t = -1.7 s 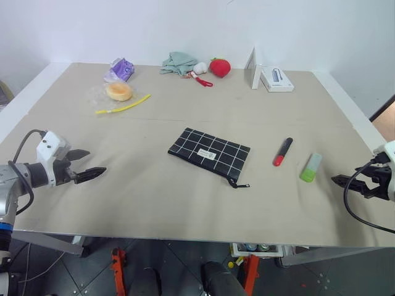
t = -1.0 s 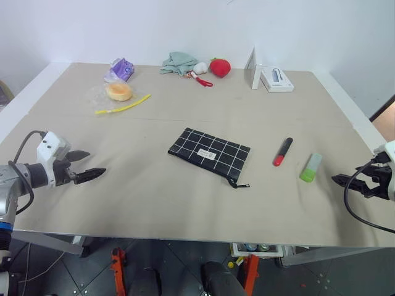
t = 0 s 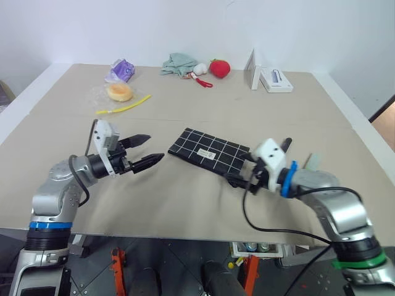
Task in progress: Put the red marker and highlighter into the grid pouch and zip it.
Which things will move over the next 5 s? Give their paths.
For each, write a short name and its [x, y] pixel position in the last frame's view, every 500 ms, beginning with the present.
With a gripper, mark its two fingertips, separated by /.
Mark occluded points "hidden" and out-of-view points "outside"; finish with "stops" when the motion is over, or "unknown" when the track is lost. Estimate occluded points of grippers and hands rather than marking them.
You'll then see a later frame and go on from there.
black grid zipper pouch: [209, 154] [205, 153] [197, 163] [192, 172] [191, 172] [193, 172] [195, 172] [195, 171] [194, 169] [197, 166] [199, 164]
red-capped black marker: [283, 152] [283, 152] [283, 152] [283, 152] [284, 152] [286, 154] [287, 156] [287, 157] [287, 157] [290, 157] [292, 158]
green highlighter: [311, 168] [311, 168] [311, 168] [311, 168] [312, 169] [313, 171] [315, 173] [315, 173] [314, 173] [317, 173] [320, 174]
left gripper: [151, 136]/[165, 154] [156, 137]/[169, 157] [156, 137]/[169, 157] [152, 138]/[165, 157] [146, 143]/[157, 167] [153, 152]/[157, 179] [168, 164]/[166, 188] [185, 162]/[180, 186] [188, 168]/[186, 181] [188, 172]/[187, 177] [189, 171]/[188, 176]
right gripper: [223, 175]/[240, 155] [223, 171]/[231, 163] [221, 175]/[223, 173] [220, 187]/[224, 169] [210, 180]/[215, 166] [205, 172]/[209, 169] [209, 174]/[212, 170] [209, 174]/[212, 170] [209, 174]/[211, 170] [223, 166]/[238, 158] [233, 165]/[251, 157]

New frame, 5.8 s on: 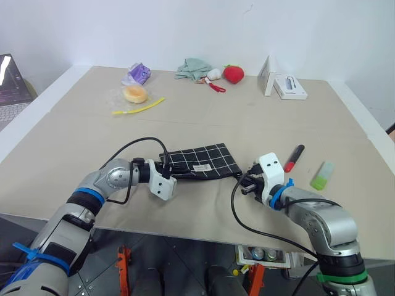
black grid zipper pouch: [200, 163] [200, 163] [199, 164] [197, 164] [207, 158] [211, 158] [214, 157] [218, 155] stops
red-capped black marker: [294, 158] [294, 158] [294, 158] [295, 158] hidden hidden hidden [267, 144] [273, 164] [268, 168] [275, 161]
green highlighter: [322, 176] [322, 176] [322, 176] [323, 176] hidden [327, 176] [328, 178] [331, 179] [327, 176] hidden [327, 176]
left gripper: [191, 170]/[189, 175] [191, 170]/[190, 175] [191, 169]/[190, 174] [192, 169]/[191, 173] [197, 165]/[197, 170] [200, 165]/[200, 170] [204, 163]/[204, 168] [207, 160]/[207, 164] stops
right gripper: [235, 176]/[240, 174] [225, 178]/[228, 176] [204, 182]/[206, 180] [190, 181]/[193, 177] [238, 138]/[261, 133] [271, 154]/[290, 152] [274, 158]/[287, 154] [269, 153]/[275, 146] [278, 171]/[281, 162] [275, 177]/[278, 166] [281, 169]/[285, 159]

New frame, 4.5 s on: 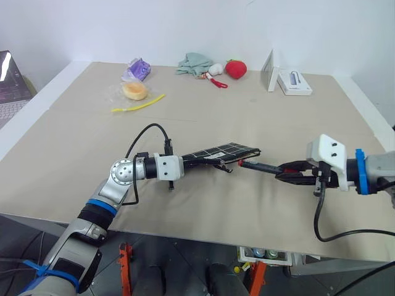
black grid zipper pouch: [220, 155] [220, 155] [225, 158] [231, 160] [238, 162] [242, 165] stops
red-capped black marker: [268, 168] [275, 161] [251, 162] [238, 165] [246, 160] [249, 164] [247, 164] [246, 163] hidden hidden [247, 163]
green highlighter: hidden [327, 176] [326, 176] [328, 177] [325, 175] [324, 175] [325, 170] [315, 165] [291, 166] [265, 164] [252, 168]
left gripper: [207, 160]/[207, 164] [207, 160]/[207, 164] [212, 161]/[212, 165] [217, 161]/[218, 165] [220, 162]/[220, 165] [221, 163]/[222, 166] [220, 164]/[220, 167] [219, 163]/[220, 167] [219, 162]/[220, 166] [221, 161]/[221, 165] [223, 161]/[224, 165]
right gripper: [275, 177]/[278, 166] [281, 169]/[285, 159] [253, 169]/[256, 159] [234, 172]/[235, 160] [277, 141]/[307, 149] [317, 173]/[341, 173] [311, 177]/[329, 178] [309, 174]/[320, 172] [294, 177]/[301, 166] [268, 173]/[272, 158] [242, 178]/[245, 158]

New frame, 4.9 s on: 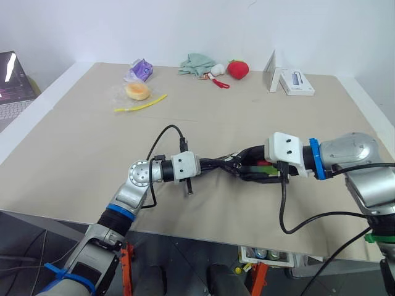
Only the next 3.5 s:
black grid zipper pouch: [241, 164] [240, 163] [239, 163] [240, 163] [242, 159] [238, 166] [232, 172] [226, 176]
green highlighter: [254, 169] [245, 165] [242, 164] hidden hidden hidden hidden hidden
left gripper: [223, 161]/[223, 165] [224, 160]/[224, 164] [224, 160]/[225, 164] [224, 161]/[225, 165] [225, 159]/[225, 163] [218, 168]/[219, 175] [175, 160]/[184, 171] [124, 146]/[141, 161]
right gripper: [244, 178]/[246, 160] [234, 179]/[239, 148] [223, 179]/[227, 149] [225, 160]/[227, 151] [271, 138]/[273, 134] [272, 137]/[282, 125] [284, 153]/[300, 140] [303, 173]/[325, 160]

